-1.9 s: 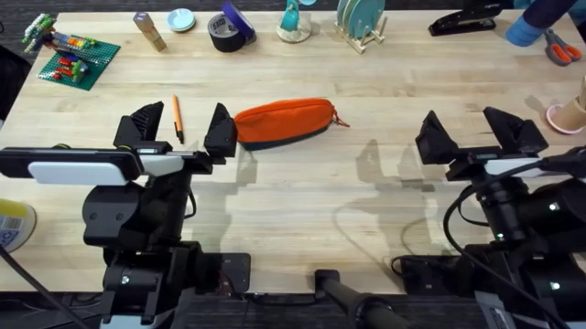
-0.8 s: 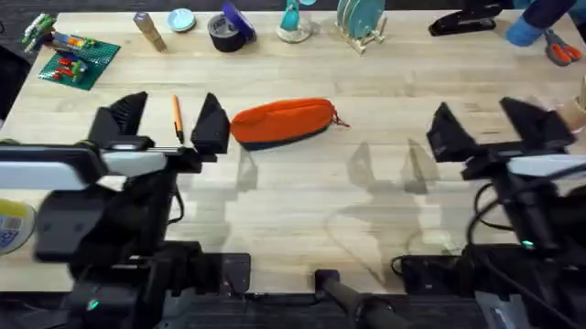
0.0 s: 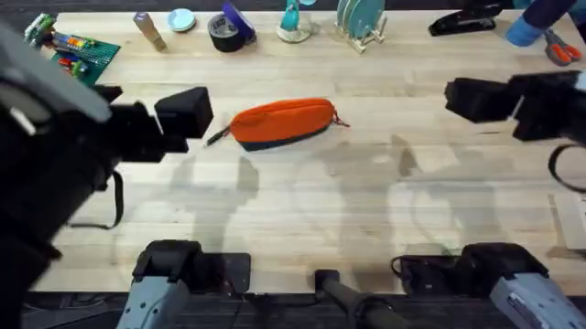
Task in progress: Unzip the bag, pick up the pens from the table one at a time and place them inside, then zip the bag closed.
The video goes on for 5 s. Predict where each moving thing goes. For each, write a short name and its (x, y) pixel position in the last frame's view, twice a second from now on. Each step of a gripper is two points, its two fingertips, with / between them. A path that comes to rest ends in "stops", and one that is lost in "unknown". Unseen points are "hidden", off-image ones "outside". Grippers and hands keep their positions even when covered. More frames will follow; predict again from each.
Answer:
robot's left gripper: (121, 88)/(189, 88) (157, 89)/(213, 89) (163, 87)/(218, 93) (205, 83)/(244, 116) (234, 91)/(256, 123) (245, 103)/(260, 126) (255, 113)/(256, 114) stops
robot's right gripper: (453, 84)/(510, 80) (426, 80)/(473, 81) (424, 82)/(470, 83) (424, 82)/(470, 83) (424, 81)/(470, 83) (424, 81)/(470, 83) (424, 82)/(470, 83) (424, 82)/(470, 83) (424, 79)/(470, 86) (401, 85)/(438, 91) (389, 98)/(422, 98)

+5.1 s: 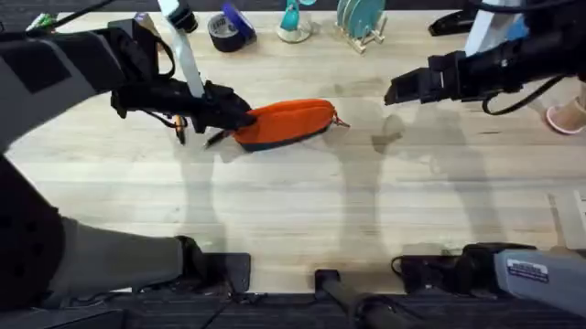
robot's right gripper: (389, 99)/(422, 98) (387, 103)/(418, 90) (371, 101)/(398, 79) (357, 105)/(378, 85) (348, 107)/(365, 87) (343, 107)/(357, 87) (338, 107)/(349, 88) (334, 118)/(343, 103) (333, 120)/(341, 106) (331, 120)/(338, 107) (329, 120)/(334, 109)

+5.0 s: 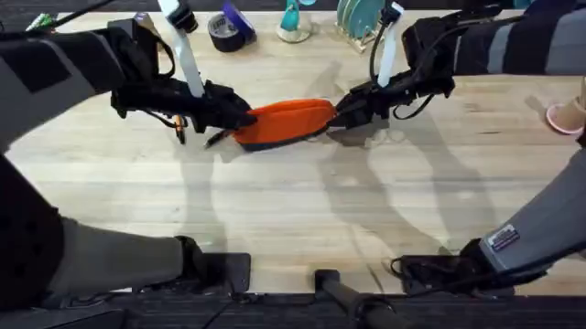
robot's right gripper: (329, 120)/(334, 109) (332, 114)/(332, 114) (339, 111)/(339, 111) (340, 113)/(340, 113) (337, 100)/(337, 100) (319, 94)/(319, 94) (295, 106)/(295, 106) (266, 109)/(266, 109) (254, 114)/(254, 114) (250, 117)/(250, 117) (246, 118)/(246, 118)

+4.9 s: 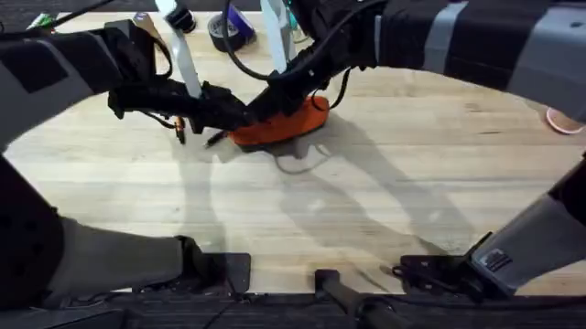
robot's left gripper: (253, 114)/(253, 114) (253, 114)/(253, 114) (252, 114)/(252, 114) (251, 112)/(251, 112) (244, 102)/(260, 127) (241, 94)/(260, 114) (224, 74)/(246, 92) (173, 69)/(220, 103) stops
robot's right gripper: (246, 117)/(246, 117) (246, 118)/(246, 118) (233, 131)/(247, 117) (226, 138)/(246, 116) (221, 129)/(241, 105) (231, 121)/(252, 99) (270, 79)/(296, 59) (319, 88)/(329, 78) (329, 89)/(329, 89) (330, 91)/(330, 91) (320, 91)/(320, 91)

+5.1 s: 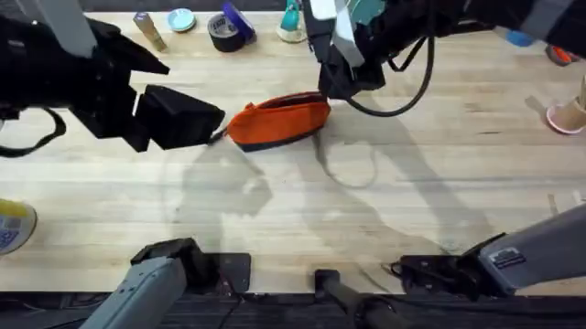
robot's left gripper: (169, 70)/(218, 107) (169, 70)/(218, 107) (169, 70)/(218, 107) (169, 70)/(218, 107) (169, 70)/(218, 107) (169, 70)/(218, 107) (163, 72)/(214, 107) (143, 77)/(199, 105) (142, 77)/(199, 105) (115, 66)/(177, 77) (127, 64)/(180, 67)
robot's right gripper: (319, 90)/(319, 90) (318, 102)/(318, 102) (315, 111)/(315, 111) (321, 128)/(312, 92) (320, 128)/(312, 91) (312, 100)/(317, 59) (328, 79)/(353, 39) (345, 80)/(386, 54) (354, 83)/(397, 59) (353, 83)/(397, 59) (349, 85)/(391, 62)

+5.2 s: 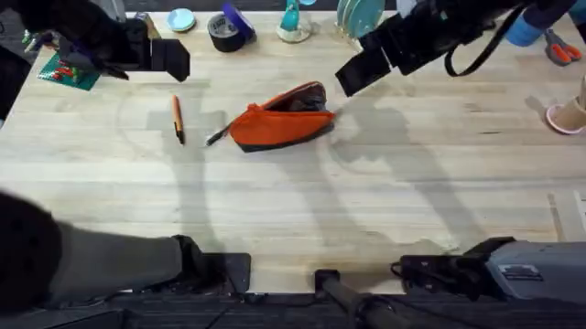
orange pen with black tip: (178, 119) (178, 119) (178, 119) (177, 119) (175, 118) (179, 89) (201, 60) (276, 63) (298, 76) (297, 95) (295, 104)
robot's left gripper: (129, 74)/(178, 74) (146, 94)/(186, 88) (155, 108)/(192, 101) (168, 108)/(185, 105) (176, 106)/(176, 106) (149, 64)/(150, 64) (209, 44)/(209, 44) (292, 39)/(292, 39) (310, 64)/(310, 64) (309, 80)/(309, 80) (295, 69)/(322, 94)

